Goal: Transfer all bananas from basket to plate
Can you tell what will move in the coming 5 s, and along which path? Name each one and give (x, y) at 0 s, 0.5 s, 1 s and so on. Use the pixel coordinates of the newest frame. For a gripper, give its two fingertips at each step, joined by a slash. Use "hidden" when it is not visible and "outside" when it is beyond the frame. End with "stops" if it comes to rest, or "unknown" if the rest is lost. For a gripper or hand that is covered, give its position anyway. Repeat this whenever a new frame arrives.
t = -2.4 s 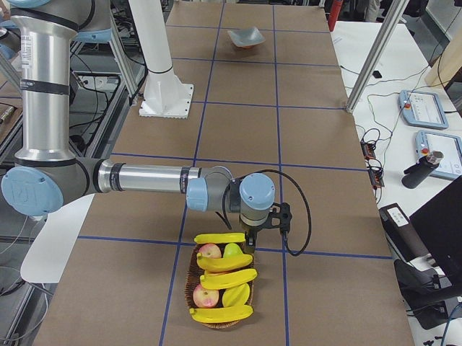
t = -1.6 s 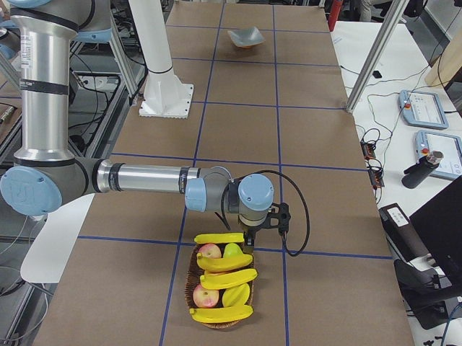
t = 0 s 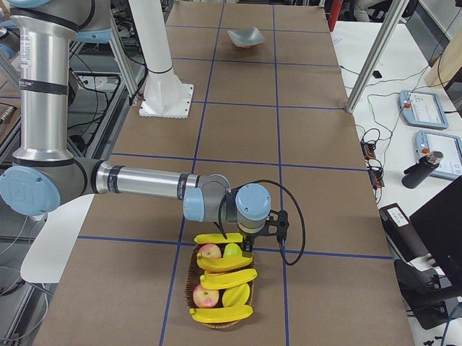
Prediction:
robot's right gripper: (250, 223)/(248, 249) (254, 225)/(253, 251) (244, 236)/(245, 262) (232, 243)/(234, 270) (224, 252)/(226, 279) (219, 259)/(220, 287) (214, 267)/(217, 292) (212, 272)/(215, 291) stops

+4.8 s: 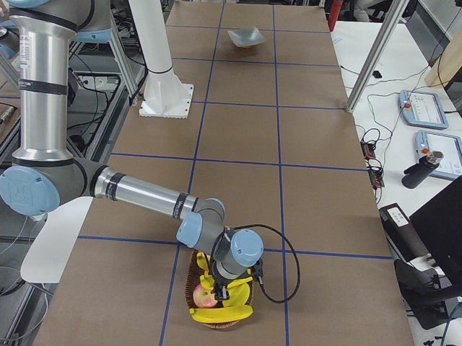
yellow banana: (229, 280) (229, 280) (229, 279) (231, 279) (239, 274) (263, 259) (287, 244) (303, 222) (293, 171) (283, 121) (272, 85)
robot's left gripper: outside outside outside outside outside/(270, 1) outside/(270, 1) outside/(271, 1) outside/(273, 0) outside (288, 10)/(287, 11) (282, 33)/(280, 32)
robot's right gripper: (211, 274)/(214, 291) (212, 273)/(215, 289) (212, 272)/(214, 289) (212, 274)/(214, 286) (215, 273)/(217, 283) (215, 277)/(217, 289) (239, 273)/(243, 285) (291, 219)/(296, 228) (290, 150)/(293, 157) (271, 103)/(273, 109) (259, 84)/(261, 90)

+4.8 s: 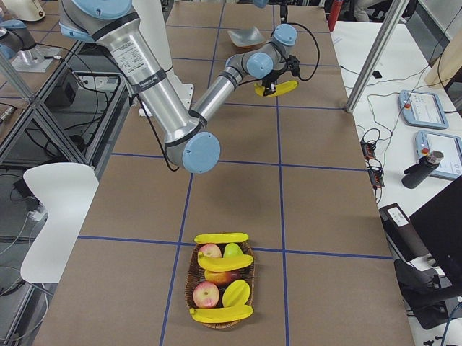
yellow banana: (276, 89) (266, 78) (261, 74) (256, 71) (254, 69) stops
robot's left gripper: (284, 26)/(282, 26) (277, 45)/(278, 42) (269, 58)/(272, 53) (262, 64)/(265, 56) (257, 69)/(259, 61) (257, 72)/(260, 65) (255, 75)/(258, 68) (255, 75)/(257, 69) (255, 75)/(256, 72) stops
robot's right gripper: (263, 88)/(265, 95) (253, 77)/(254, 84) (245, 70)/(246, 76) (243, 68)/(245, 75) (241, 67)/(243, 74) (239, 65)/(241, 72) (239, 65)/(240, 72) (239, 66)/(240, 73) (240, 66)/(241, 73) (241, 61)/(242, 77) (245, 57)/(245, 75)

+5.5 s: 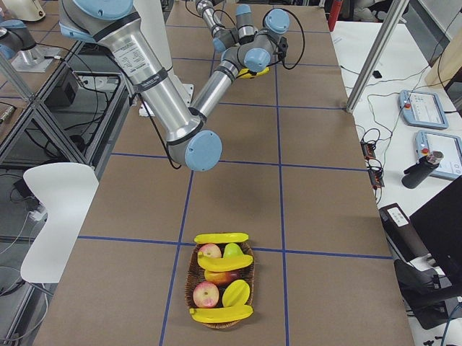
yellow banana: (251, 72) (256, 55) (260, 38) (256, 33) (249, 31) (248, 32) stops
robot's left gripper: (252, 78)/(254, 75) (265, 64)/(267, 63) (264, 42)/(266, 42) (253, 34)/(255, 34) (250, 33)/(251, 34) (249, 34)/(250, 35) (250, 29)/(252, 31) (258, 14)/(259, 16) (271, 3)/(273, 6) (275, 1)/(277, 4) (276, 2)/(278, 5)
robot's right gripper: (250, 53)/(249, 72) (261, 60)/(260, 80) (275, 92)/(275, 110) (277, 118)/(279, 135) (275, 124)/(278, 141) (275, 124)/(277, 141) (275, 124)/(277, 141) (274, 130)/(277, 148) (270, 159)/(275, 178) (267, 205)/(274, 227) (247, 228)/(251, 252)

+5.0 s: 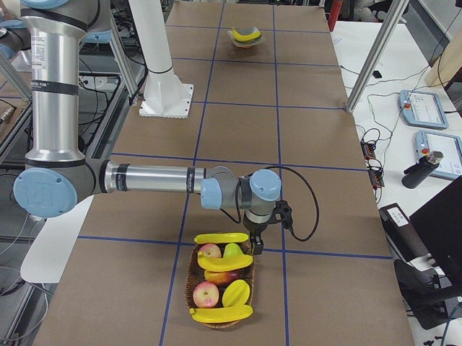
robot's right gripper: (248, 227)/(253, 250) (232, 239)/(235, 263) (214, 246)/(217, 271) (212, 246)/(215, 271) (213, 246)/(216, 270) (212, 250)/(215, 272) (211, 253)/(214, 272) (210, 254)/(213, 273) (209, 256)/(212, 275) (208, 261)/(210, 272) (209, 260)/(211, 271)

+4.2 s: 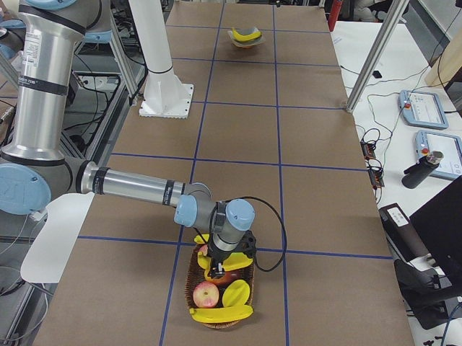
yellow banana: (224, 263) (224, 264) (224, 265) (237, 270) (280, 222) (315, 167) (295, 115) (270, 96) (259, 87) (254, 83) (249, 80)
robot's left gripper: (277, 4)/(278, 7) (277, 4)/(278, 7) (277, 4)/(278, 7) (276, 4)/(278, 7) (279, 7)/(281, 10) (286, 21)/(289, 23) (287, 41)/(291, 41) (275, 62)/(281, 57) (257, 75)/(263, 69) (252, 77)/(258, 71) (252, 78)/(258, 72)
robot's right gripper: (208, 257)/(211, 275) (208, 261)/(210, 271) (208, 264)/(210, 274) (220, 272)/(223, 283) (275, 234)/(279, 244) (302, 167)/(305, 175) (280, 117)/(282, 124) (255, 93)/(256, 100) (245, 85)/(247, 92) (241, 81)/(242, 88) (235, 77)/(237, 84)

